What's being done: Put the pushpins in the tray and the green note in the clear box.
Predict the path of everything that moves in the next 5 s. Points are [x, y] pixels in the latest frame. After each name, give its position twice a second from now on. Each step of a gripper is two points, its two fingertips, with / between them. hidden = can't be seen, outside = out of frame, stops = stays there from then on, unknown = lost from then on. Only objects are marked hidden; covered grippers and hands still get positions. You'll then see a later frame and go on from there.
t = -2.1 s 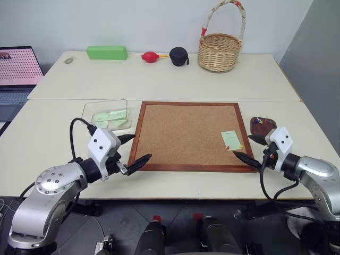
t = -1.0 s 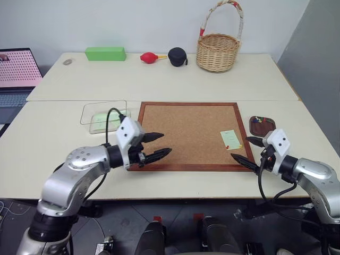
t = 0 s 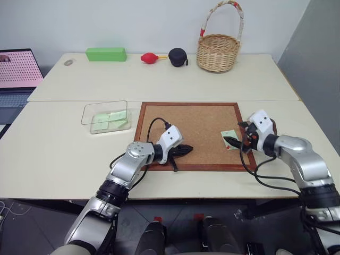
white pushpin: [224, 133] [224, 133] [224, 132] [227, 129] [243, 124] [260, 125] stops
yellow pushpin: hidden hidden [240, 146] [240, 146] [240, 146] [240, 146] [240, 146] [240, 146] [240, 146] [241, 143] [242, 139]
right gripper: [237, 123]/[223, 137] [230, 124]/[222, 133] [225, 129]/[223, 132] [227, 127]/[226, 128] [243, 123]/[243, 125] [258, 125]/[257, 129] [254, 132]/[248, 138] [249, 137]/[241, 145] [242, 141]/[237, 148] [241, 141]/[238, 144] [242, 137]/[240, 139]

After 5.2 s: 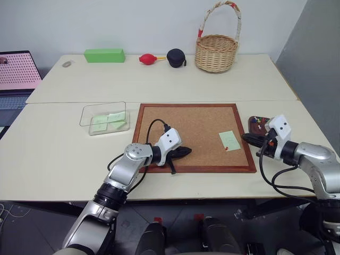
green note: [229, 141] [229, 141] [229, 141] [229, 141] [229, 141] [229, 141] [226, 134] [222, 132] [216, 129] [210, 127] [207, 128]
yellow pushpin: [242, 137] [252, 133] [260, 130] [266, 127] [266, 127] [266, 127] hidden hidden [267, 126] hidden hidden
left gripper: [191, 149]/[192, 150] [191, 149]/[192, 151] [191, 149]/[191, 151] [190, 149]/[191, 151] [191, 149]/[191, 151] [190, 149]/[191, 151] [191, 150]/[192, 151] [196, 133]/[200, 143] [200, 117]/[208, 137] [210, 119]/[215, 136] [209, 125]/[213, 133]
right gripper: [242, 135]/[241, 137] [247, 134]/[245, 138] [250, 134]/[246, 141] [245, 140]/[238, 148] [227, 142]/[222, 150] [224, 147]/[223, 148] [224, 137]/[223, 138] [220, 134]/[219, 135] [215, 131]/[214, 133] [208, 129]/[208, 131] [206, 127]/[205, 129]

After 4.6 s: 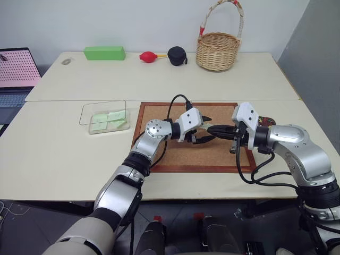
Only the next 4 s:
green note: [209, 127] [206, 129] [207, 131] [204, 128] [198, 127] [197, 126] [154, 106] [104, 104] [101, 115]
left gripper: [212, 119]/[217, 136] [208, 126]/[211, 133] [209, 133]/[209, 134] [205, 131]/[206, 132] [200, 130]/[201, 131] [199, 129]/[199, 130] [157, 109]/[158, 110] [107, 107]/[108, 108] [95, 108]/[99, 111]
right gripper: [207, 129]/[207, 131] [206, 126]/[205, 129] [207, 125]/[206, 126] [234, 122]/[233, 124] [260, 124]/[259, 125] [262, 121]/[256, 125] [232, 113]/[226, 124] [197, 114]/[192, 128] [186, 116]/[181, 130]

